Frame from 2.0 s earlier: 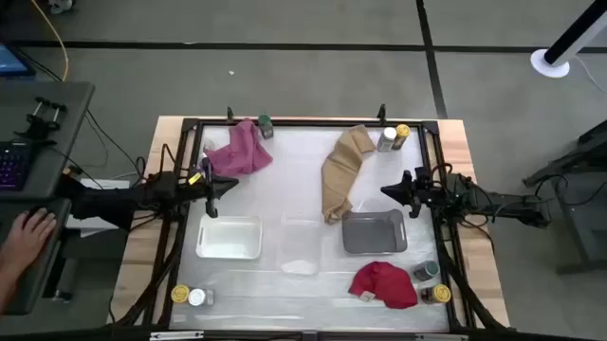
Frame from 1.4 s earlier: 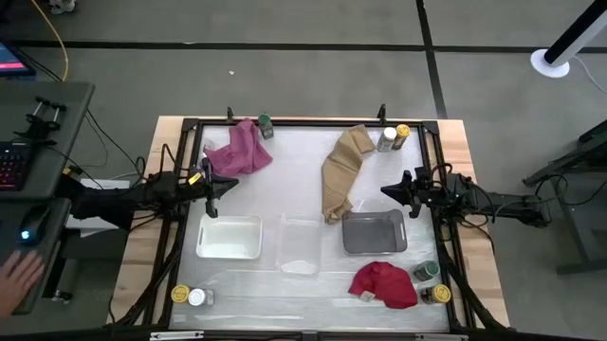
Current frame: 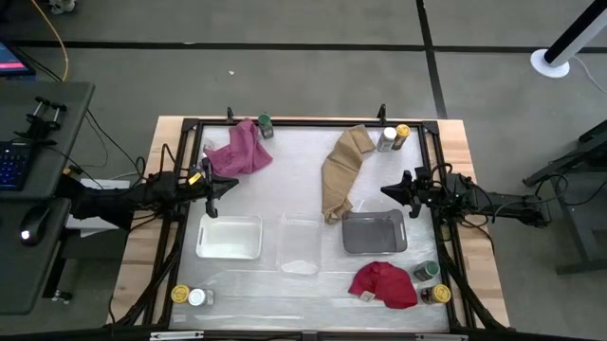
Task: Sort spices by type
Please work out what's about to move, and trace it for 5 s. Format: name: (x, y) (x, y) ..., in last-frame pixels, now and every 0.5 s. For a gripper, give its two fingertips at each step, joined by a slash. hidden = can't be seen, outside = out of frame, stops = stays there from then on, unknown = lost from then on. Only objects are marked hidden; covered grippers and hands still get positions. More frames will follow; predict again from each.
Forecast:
robot's left gripper: (239, 182)/(239, 182) (239, 182)/(239, 182) (239, 182)/(239, 182) (238, 180)/(238, 180) (220, 157)/(219, 157) (247, 122)/(256, 130) (257, 119)/(268, 128) (258, 115)/(267, 126) (263, 121)/(272, 131) (264, 126)/(269, 132) (269, 131)/(272, 139)

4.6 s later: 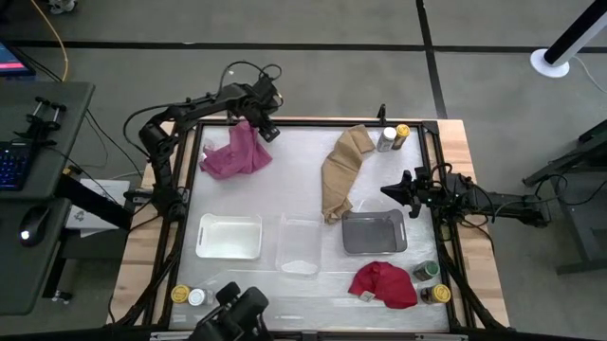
robot's left gripper: (264, 124)/(269, 130) (266, 152)/(268, 161) (222, 224)/(221, 235) (212, 227)/(210, 237) (212, 221)/(209, 241) (231, 200)/(231, 222) (249, 178)/(255, 198) (240, 146)/(248, 165) stops
robot's right gripper: (380, 189)/(380, 189) (380, 189)/(380, 189) (380, 189)/(380, 189) (380, 189)/(380, 189) (380, 189)/(380, 189) (380, 189)/(380, 189) (392, 163)/(392, 163) (400, 138)/(400, 138) (388, 209)/(388, 209) (419, 254)/(420, 253) (426, 279)/(436, 263)

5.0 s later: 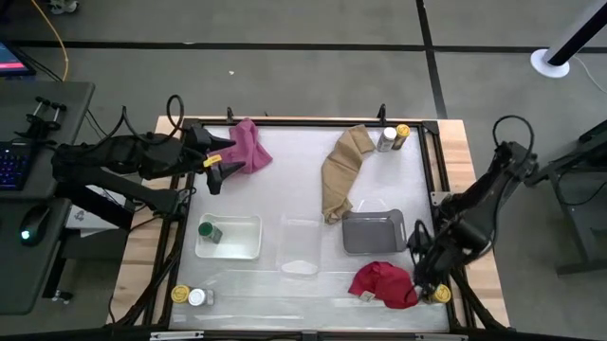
robot's left gripper: (237, 143)/(245, 162) (236, 143)/(245, 161) (238, 146)/(246, 164) (238, 146)/(246, 164) (238, 146)/(246, 164) (227, 143)/(235, 163) (214, 157)/(222, 175) (212, 162)/(217, 182) (230, 201)/(231, 219) (239, 219)/(239, 222) (243, 229)/(243, 229)
robot's right gripper: (426, 279)/(436, 263) (426, 278)/(439, 262) (427, 277)/(441, 262) (427, 275)/(441, 260) (424, 280)/(437, 265) (434, 275)/(442, 265) (337, 237)/(343, 227) (263, 230)/(266, 219) (253, 237)/(255, 226) (256, 234)/(257, 222) (258, 234)/(259, 223)

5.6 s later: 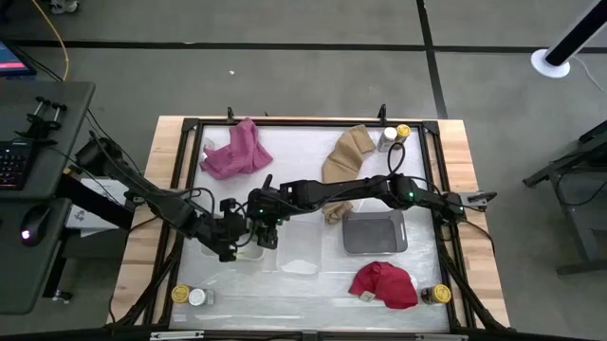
green-capped spice jar: hidden (255, 229) (257, 228) (257, 228) (254, 228) (251, 228) (249, 227) (244, 226) (240, 225) stops
robot's left gripper: (248, 232)/(248, 232) (240, 228)/(240, 228) (209, 222)/(209, 222) (193, 229)/(193, 229) (195, 229)/(195, 229) (195, 230)/(195, 230) (196, 229)/(196, 229) (196, 229)/(196, 229) (196, 229)/(196, 229) (207, 232)/(207, 232) (196, 220)/(196, 220)
robot's right gripper: (257, 233)/(259, 219) (259, 231)/(261, 216) (265, 220)/(265, 214) (267, 220)/(267, 220) (265, 225)/(265, 225) (261, 228)/(261, 228) (259, 230)/(259, 230) (252, 231)/(252, 231) (247, 227)/(247, 227) stops

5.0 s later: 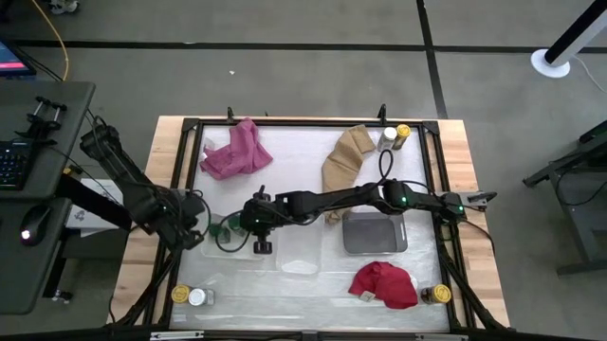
robot's left gripper: (196, 220)/(196, 220) (192, 226)/(192, 226) (197, 231)/(197, 231) (212, 247)/(212, 247) (220, 240)/(220, 240) (217, 237)/(217, 237) (216, 228)/(216, 228) (214, 231)/(214, 231) (210, 221)/(210, 221) stops
robot's right gripper: (248, 229)/(248, 229) (242, 228)/(242, 228) (255, 221)/(255, 221) (268, 197)/(268, 197) (271, 189)/(271, 189) (272, 189)/(272, 189) (264, 202)/(264, 202) (251, 221)/(251, 221) (246, 236)/(246, 236) (241, 233)/(241, 233) (242, 225)/(242, 225)

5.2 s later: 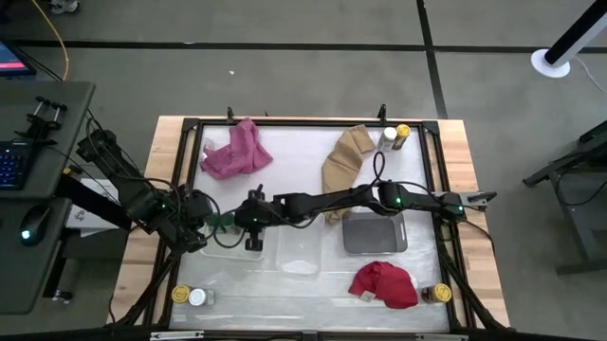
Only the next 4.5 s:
robot's left gripper: (208, 219)/(208, 219) (208, 217)/(208, 217) (221, 196)/(221, 196) (257, 209)/(257, 209) (263, 209)/(263, 209) (259, 209)/(259, 209) (262, 208)/(262, 208) (263, 208)/(263, 208) (263, 206)/(263, 206) (256, 170)/(256, 170)
robot's right gripper: (239, 224)/(239, 224) (245, 219)/(245, 219) (268, 194)/(268, 194) (320, 229)/(320, 229) (401, 256)/(401, 256) (429, 296)/(438, 289) (434, 294)/(451, 278) (432, 300)/(449, 285) (434, 303)/(449, 291) (433, 311)/(444, 301)

